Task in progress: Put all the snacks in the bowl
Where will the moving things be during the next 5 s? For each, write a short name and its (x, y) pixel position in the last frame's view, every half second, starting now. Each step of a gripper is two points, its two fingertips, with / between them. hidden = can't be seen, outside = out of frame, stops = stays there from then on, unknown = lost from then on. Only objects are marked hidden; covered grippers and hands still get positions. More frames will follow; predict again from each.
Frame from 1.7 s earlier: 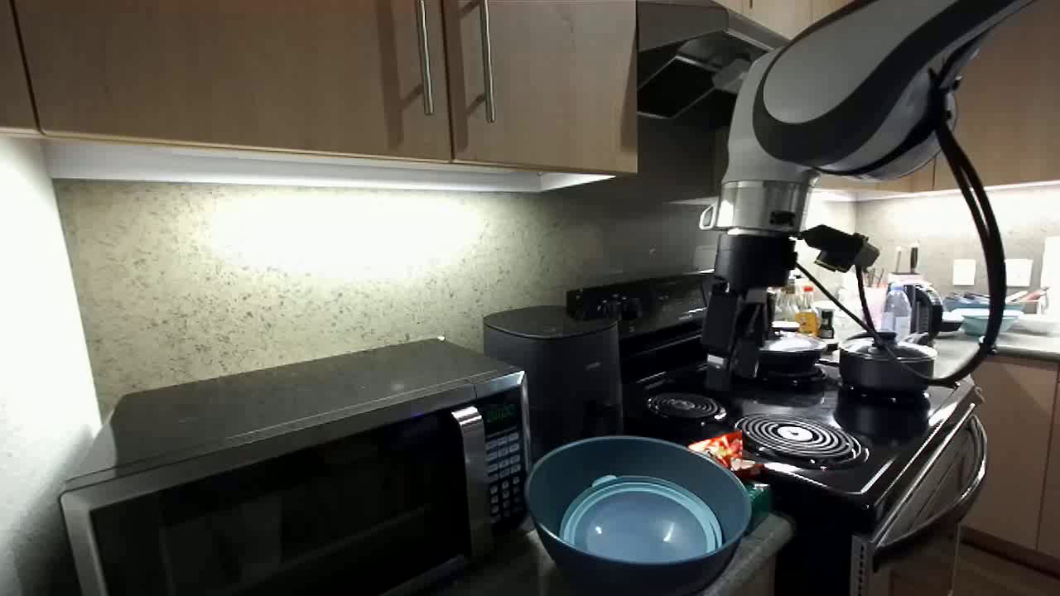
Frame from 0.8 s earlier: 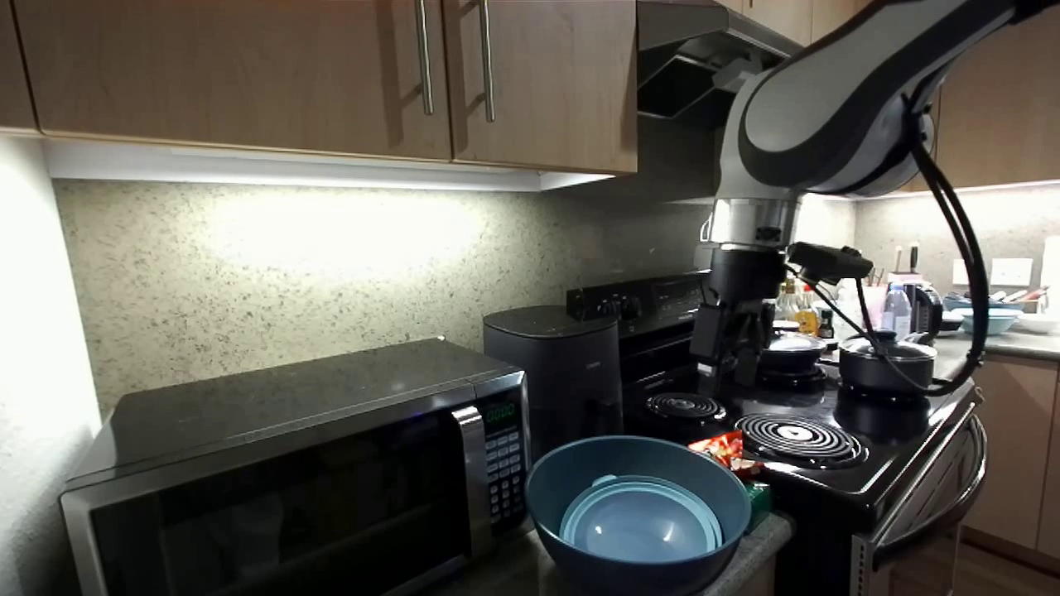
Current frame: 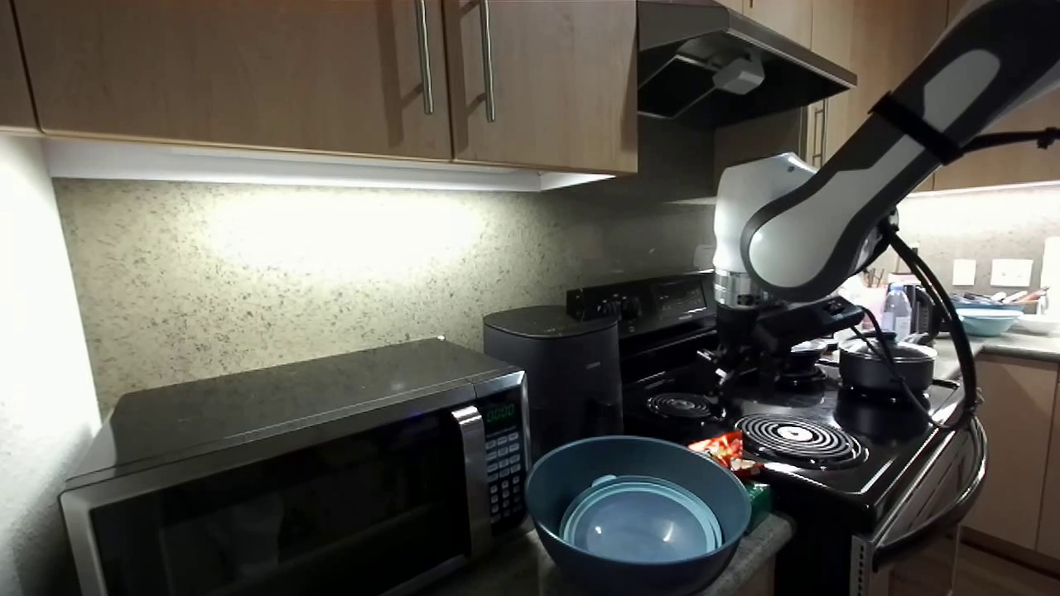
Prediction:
red snack bag: (724, 454) (724, 454) (724, 454) (724, 454) (724, 454) (724, 455) (720, 451) (692, 420) (669, 426) (654, 473) (648, 535)
gripper: (765, 397)/(718, 414) (762, 422)/(714, 434) (742, 419)/(696, 431) (743, 429)/(697, 440) (736, 443)/(698, 453) (731, 459)/(715, 464) (723, 460)/(719, 460) (695, 420)/(691, 421) (657, 421)/(652, 422) (669, 461)/(661, 463) (696, 443)/(668, 451)

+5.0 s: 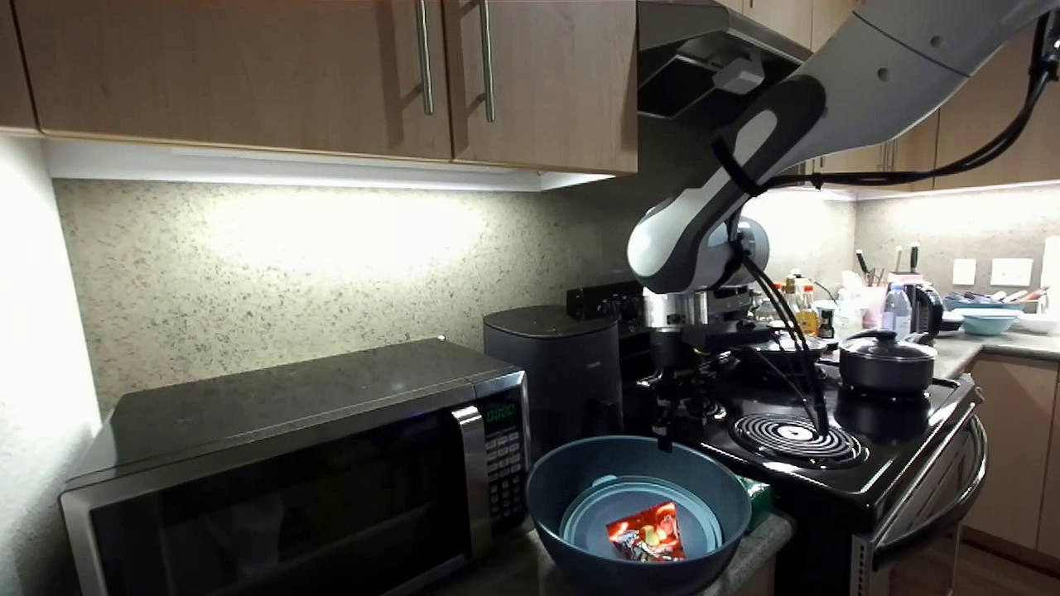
gripper: (696, 443)/(668, 451) (740, 415)/(695, 424) (767, 431)/(720, 439) (765, 455)/(719, 464) (758, 466)/(712, 476) (758, 467)/(713, 477) (762, 477)/(720, 487) (755, 482)/(730, 488) (747, 484)/(743, 484) (754, 481)/(728, 486) (763, 476)/(717, 484)

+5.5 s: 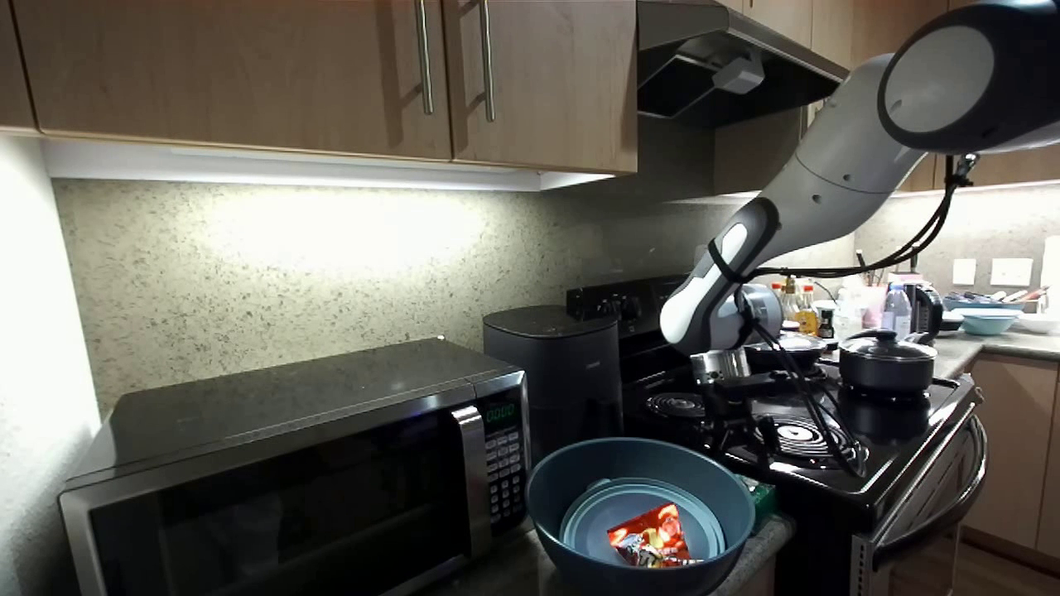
red snack bag: (651, 538) (651, 538) (651, 538) (651, 538) (651, 539) (639, 561) (635, 565) (633, 566) (633, 566) (640, 576) (646, 586)
green snack bag: (737, 498) (737, 497) (723, 476) (688, 426) (662, 417) (644, 433) (624, 421) (614, 417) (621, 448) (633, 508) (638, 540)
blue nested bowls: (641, 520) (641, 520) (641, 520) (641, 520) (641, 520) (627, 535) stops
gripper: (768, 483)/(724, 491) (762, 488)/(738, 493) (749, 482)/(740, 483) (714, 423)/(707, 425) (690, 406)/(683, 408) (672, 425)/(666, 428) (653, 418)/(648, 422) (640, 402)/(634, 406) (662, 429)/(655, 434) (663, 474)/(657, 478) (689, 486)/(668, 499)

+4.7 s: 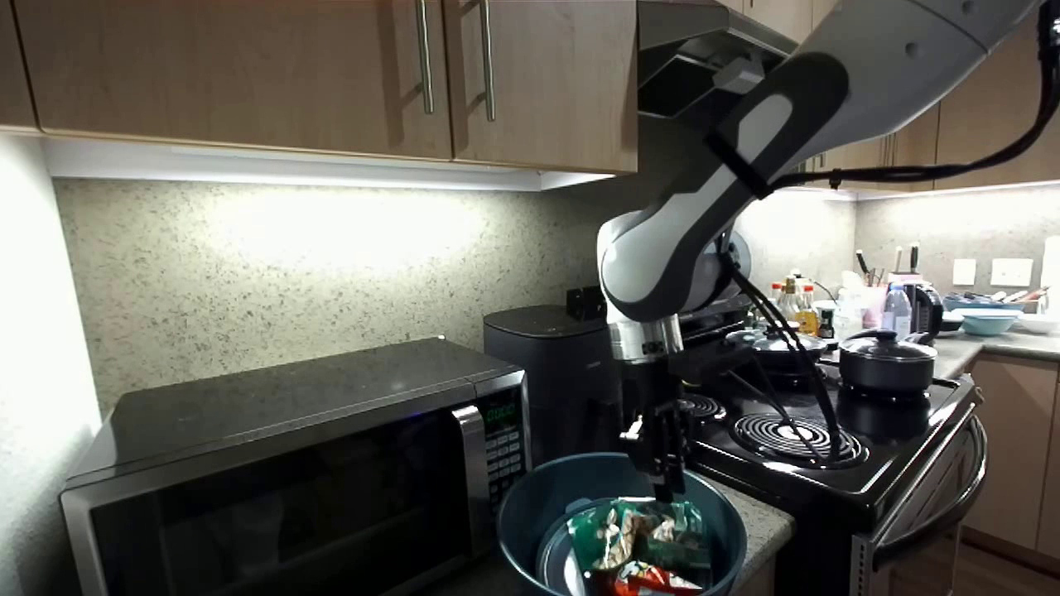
gripper: (677, 492)/(666, 500) (688, 465)/(659, 481) (693, 431)/(654, 445) (703, 435)/(663, 446) (686, 435)/(647, 445) (686, 448)/(647, 458) (671, 465)/(634, 476) (666, 472)/(636, 480) (663, 479)/(651, 482) (661, 478)/(657, 479) (662, 482)/(639, 488)

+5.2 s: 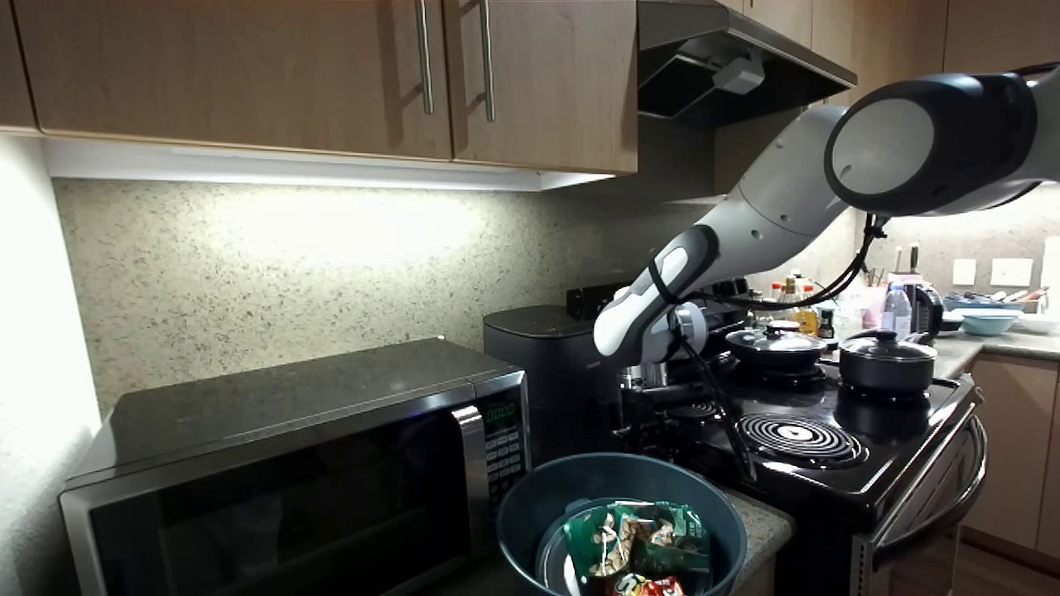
gripper: (666, 481)/(635, 489) (672, 480)/(635, 492) (667, 488)/(641, 499) (654, 490)/(646, 494) (651, 491)/(649, 492) (639, 456)/(637, 457) (635, 414)/(632, 415) (640, 425)/(625, 430) (642, 447)/(612, 459) (644, 456)/(610, 470) (655, 458)/(626, 469)

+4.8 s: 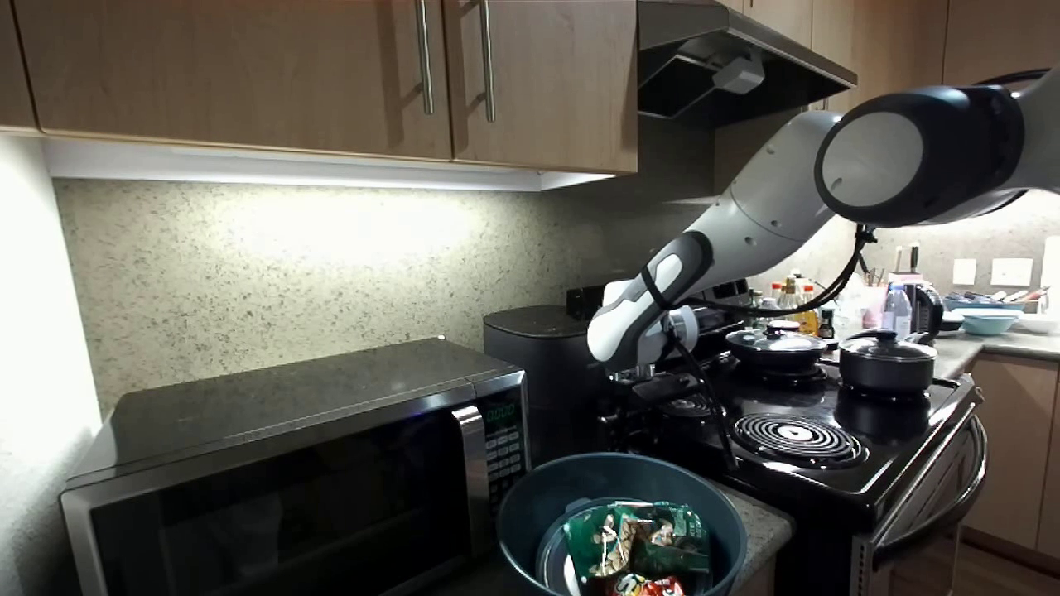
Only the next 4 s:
gripper: (650, 457)/(618, 470) (658, 459)/(631, 470) (667, 455)/(643, 463) (672, 452)/(636, 461) (674, 458)/(640, 466) (672, 471)/(653, 476) (669, 472)/(656, 475) (673, 464)/(644, 471) (664, 450)/(630, 460)

